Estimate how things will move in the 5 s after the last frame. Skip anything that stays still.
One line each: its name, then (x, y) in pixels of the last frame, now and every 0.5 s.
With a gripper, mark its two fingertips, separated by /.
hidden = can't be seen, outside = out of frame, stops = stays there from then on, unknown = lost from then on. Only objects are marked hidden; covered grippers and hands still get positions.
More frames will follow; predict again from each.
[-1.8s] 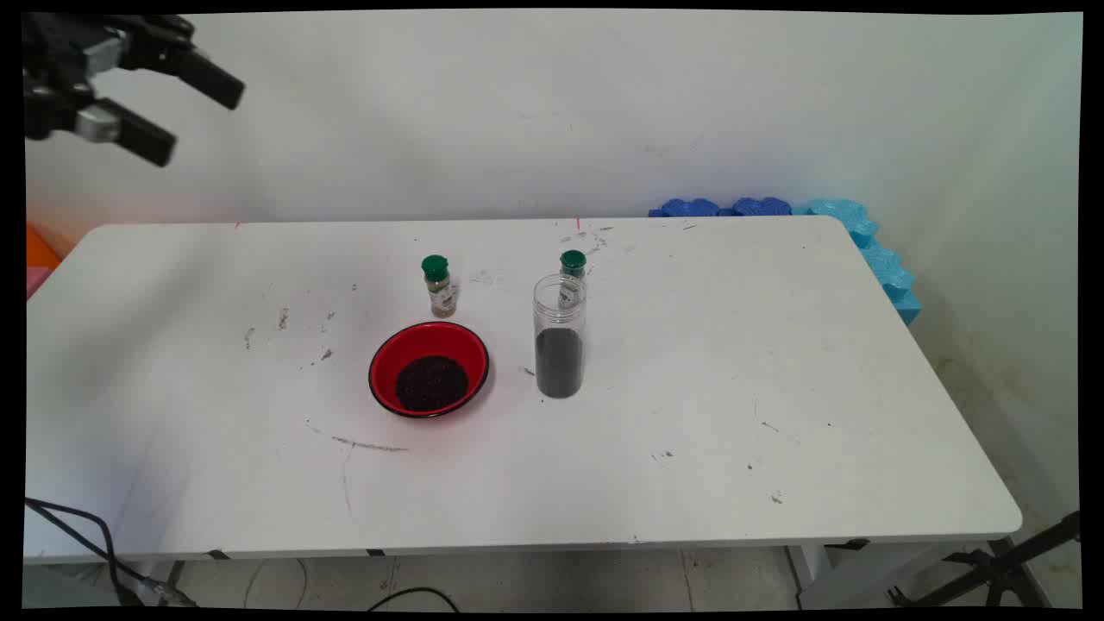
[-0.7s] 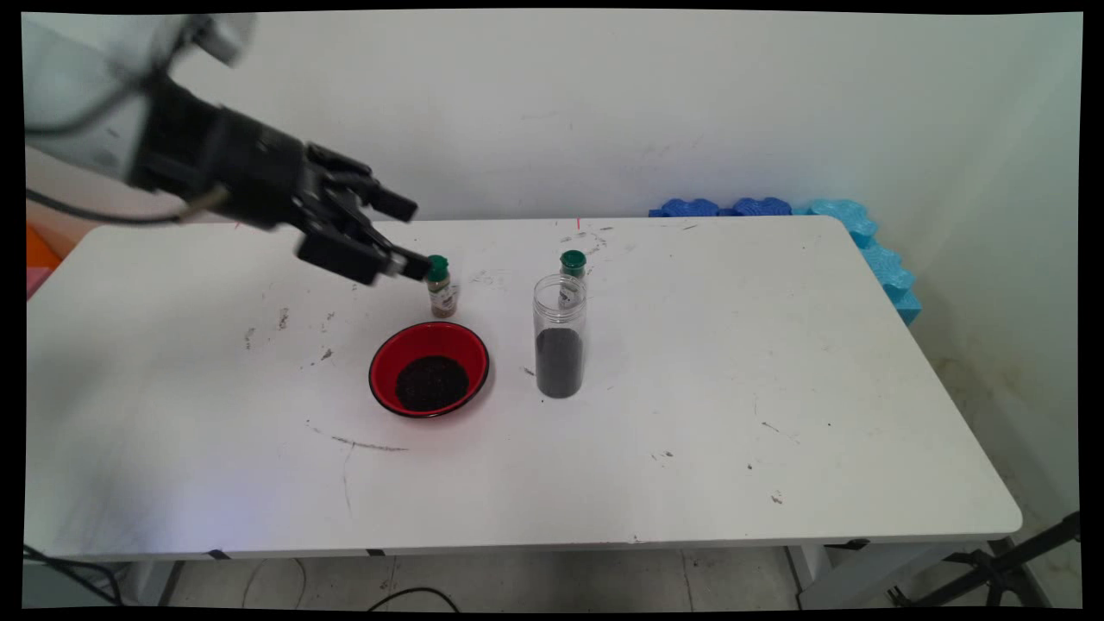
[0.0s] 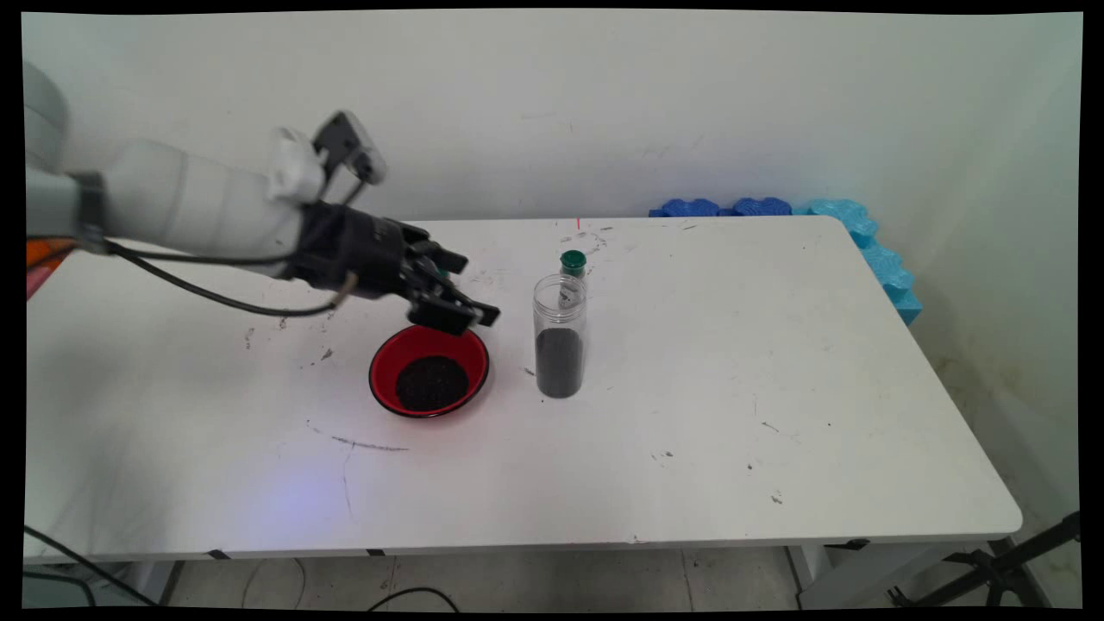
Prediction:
clear bottle of black grains: (559, 336) (559, 336) (559, 336) (559, 336) (558, 335) (548, 328) (538, 320) (523, 312) (486, 311) (458, 324) (446, 347)
black two-finger gripper: (497, 317)/(466, 264) (530, 328)/(498, 280) (542, 336)/(514, 288) (553, 342)/(529, 295) (559, 342)/(539, 297) (544, 332)/(531, 288) (529, 322)/(522, 278) (516, 312)/(510, 268) (489, 308)/(474, 263) (457, 317)/(444, 274) (445, 332)/(432, 296)

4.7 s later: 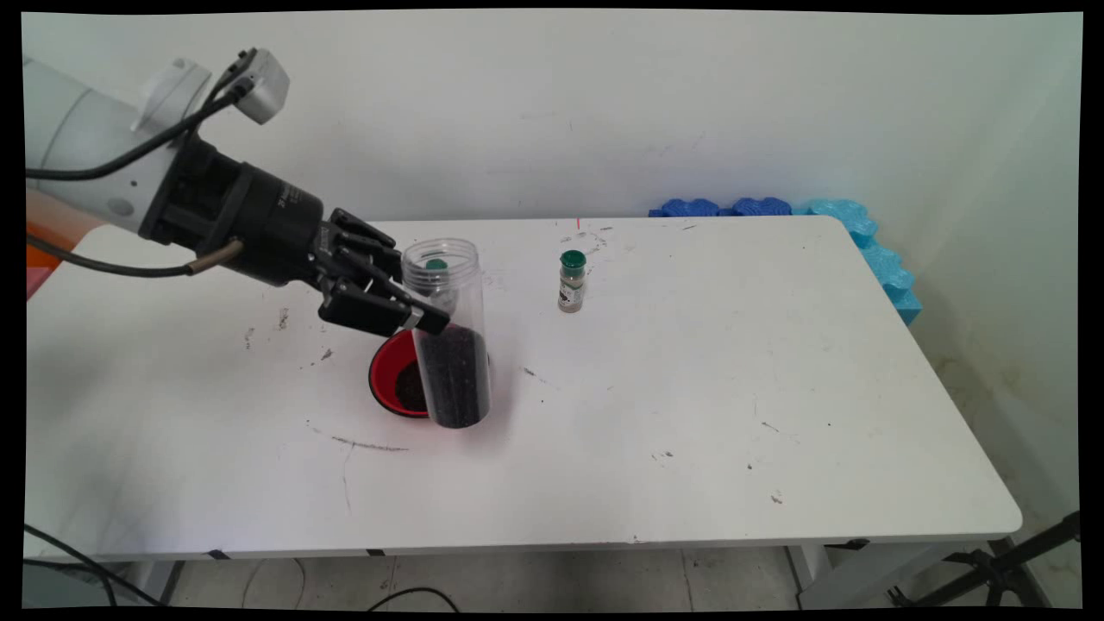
clear bottle of black grains: (448, 333) (444, 360) (440, 386) (443, 404) (451, 405) (459, 403) (470, 391) (476, 385) (481, 373) (487, 358) (487, 337)
black two-finger gripper: (447, 323)/(433, 281) (443, 341)/(431, 309) (440, 359)/(429, 337) (444, 364)/(431, 357) (447, 355)/(429, 367) (452, 346)/(428, 374) (460, 333)/(431, 373) (461, 328)/(433, 375) (462, 320)/(435, 371) (465, 309)/(439, 362) (464, 294)/(441, 350)

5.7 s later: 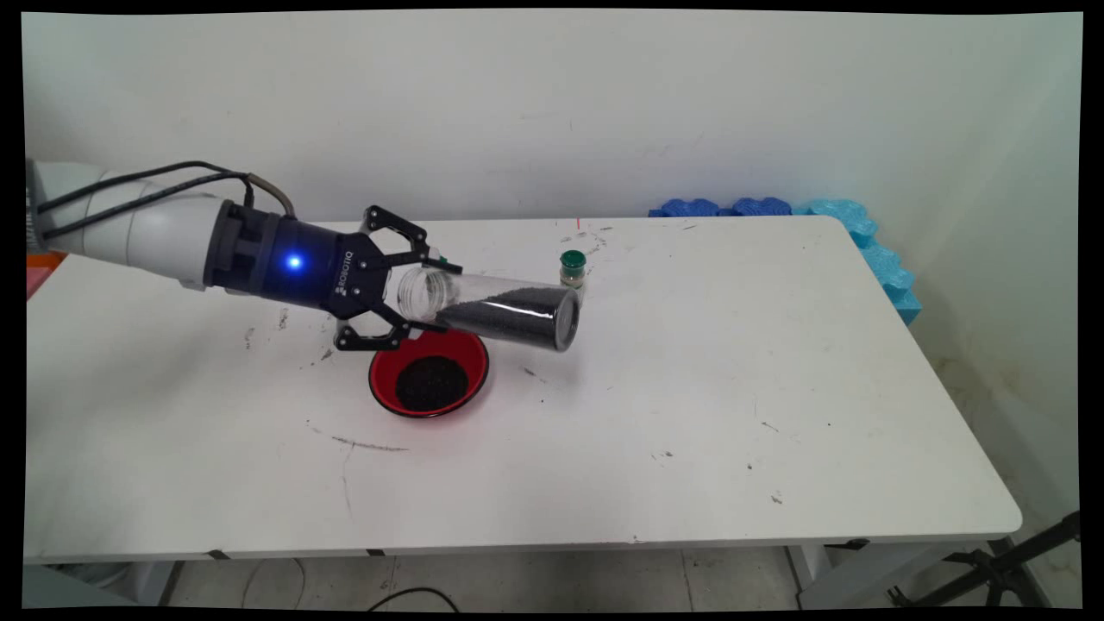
clear bottle of black grains: (486, 305) (489, 290) (492, 275) (493, 262) (491, 252) (490, 243) (492, 233) (494, 226) (495, 222) (493, 227) (490, 235)
black two-finger gripper: (461, 271)/(447, 330) (463, 259)/(452, 317) (465, 246)/(457, 305) (463, 236)/(457, 295) (458, 228)/(455, 288) (457, 221)/(456, 280) (458, 213)/(458, 272) (459, 208)/(459, 266) (459, 204)/(459, 263) (457, 207)/(457, 267) (455, 212)/(454, 273)

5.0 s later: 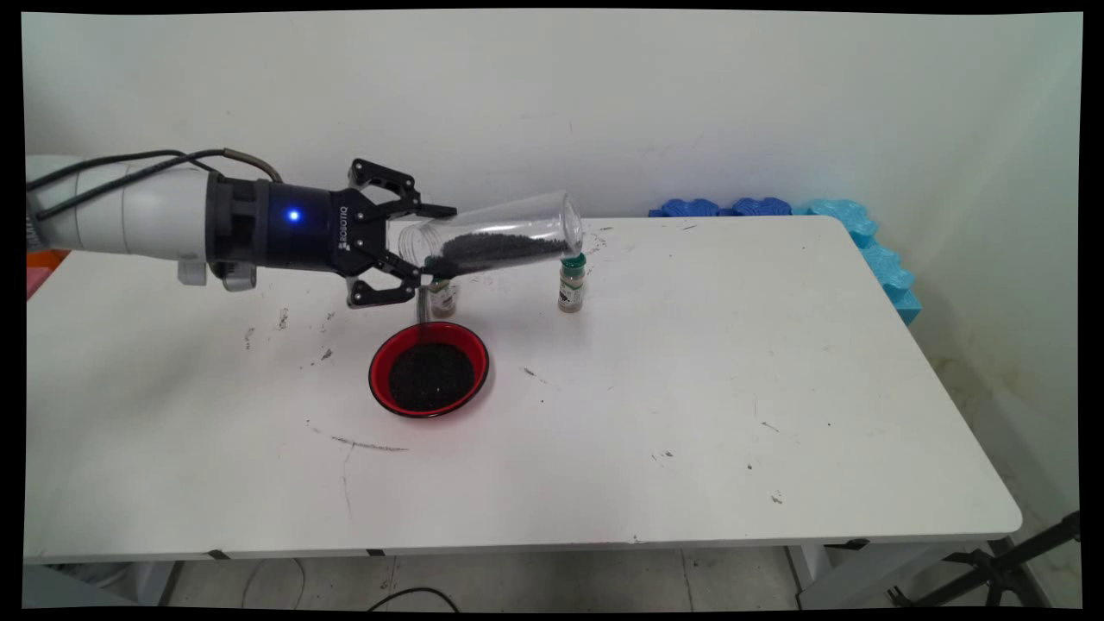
clear bottle of black grains: (490, 235) (480, 267) (472, 288) (463, 307) (465, 299) (471, 287) (495, 270) (520, 252) (545, 235) (553, 256) (560, 278)
black two-finger gripper: (455, 212)/(454, 273) (451, 233)/(444, 292) (446, 247)/(433, 302) (442, 261)/(422, 312) (447, 255)/(427, 294) (453, 246)/(434, 272) (482, 238)/(464, 246) (512, 231)/(495, 219) (542, 224)/(526, 191) (551, 249)/(537, 214) (561, 274)/(547, 236)

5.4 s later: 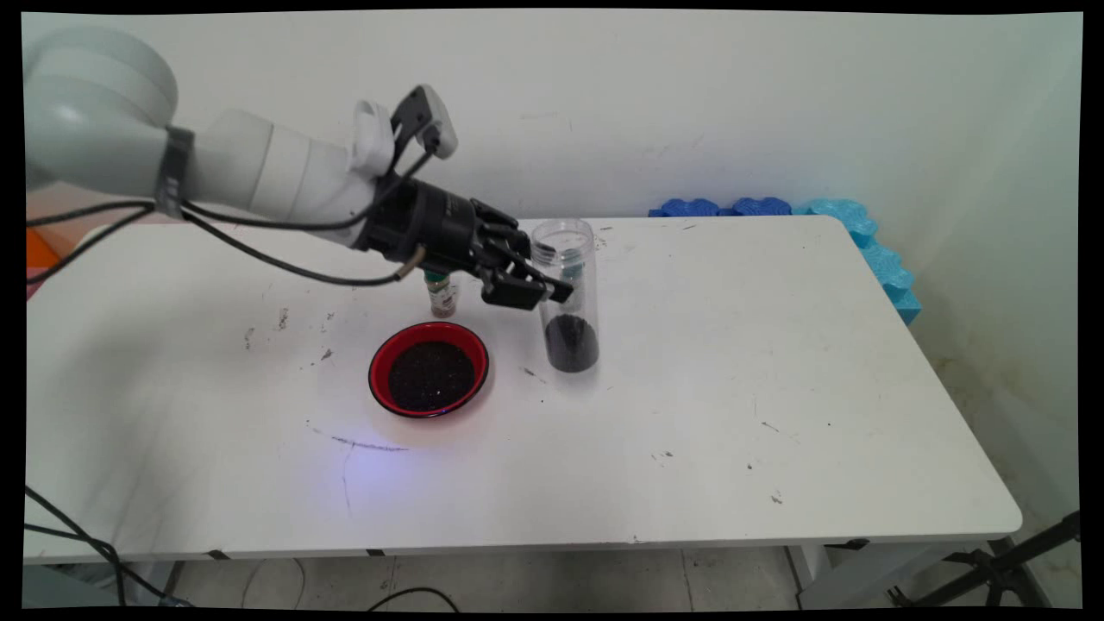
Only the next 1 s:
clear bottle of black grains: (566, 295) (570, 322) (574, 348)
black two-finger gripper: (569, 293)/(555, 254) (573, 321)/(559, 282) (577, 348)/(562, 310)

